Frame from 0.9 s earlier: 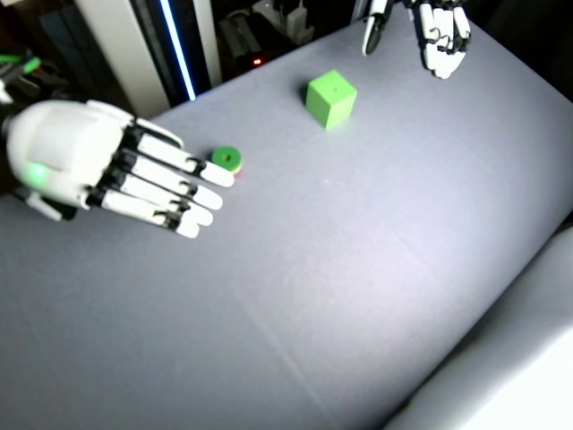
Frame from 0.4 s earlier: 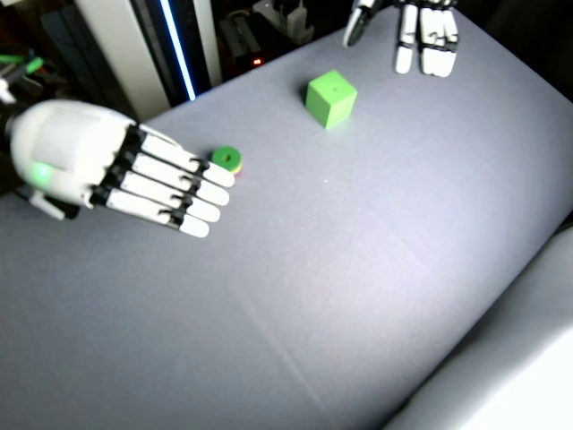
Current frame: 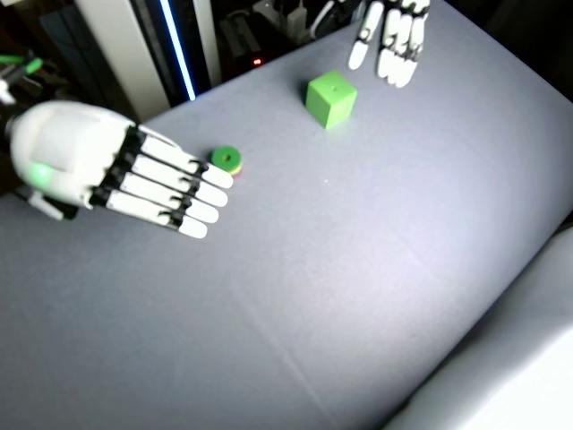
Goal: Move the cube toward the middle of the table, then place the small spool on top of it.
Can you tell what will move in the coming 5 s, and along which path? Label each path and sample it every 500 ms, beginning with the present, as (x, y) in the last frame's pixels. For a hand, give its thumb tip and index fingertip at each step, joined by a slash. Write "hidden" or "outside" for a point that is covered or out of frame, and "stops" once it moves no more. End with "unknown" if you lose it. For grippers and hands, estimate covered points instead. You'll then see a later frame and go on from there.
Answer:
green cube: (330, 99) (330, 99) (338, 100) (371, 126) (348, 150) (326, 174) stops
left robot hand: (181, 151)/(231, 183) (180, 154)/(231, 185) (180, 156)/(232, 186) (181, 159)/(232, 188) (190, 156)/(242, 180) (199, 154)/(252, 171) (202, 140)/(254, 151) (206, 126)/(257, 132) (211, 132)/(256, 138) (220, 146)/(258, 153) (223, 152)/(251, 160)
right robot hand: (313, 36)/(353, 67) (300, 64)/(320, 113) (324, 79)/(333, 122) (355, 104)/(375, 149) (334, 128)/(348, 175) (312, 152)/(321, 201) (327, 118)/(347, 156) (341, 83)/(372, 112) (356, 57)/(397, 72) (357, 49)/(403, 59) (355, 50)/(400, 62)

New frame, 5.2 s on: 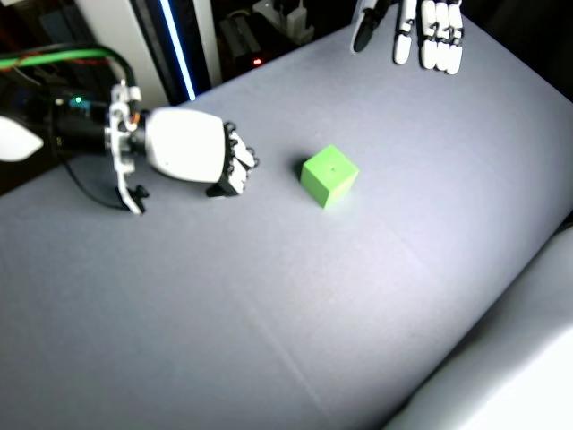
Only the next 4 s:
left robot hand: (222, 153)/(245, 161) (226, 156)/(249, 164) (268, 152)/(292, 159) (321, 145)/(344, 152) (327, 147)/(350, 153) (332, 149)/(356, 154) (337, 142)/(368, 143) (342, 120)/(389, 114) (345, 107)/(401, 97)
right robot hand: (356, 51)/(400, 63) (358, 52)/(403, 65) (357, 56)/(401, 69) (356, 57)/(397, 73) (358, 58)/(399, 73) (359, 59)/(400, 73) (362, 59)/(405, 69) (366, 56)/(415, 59) (368, 55)/(421, 53)

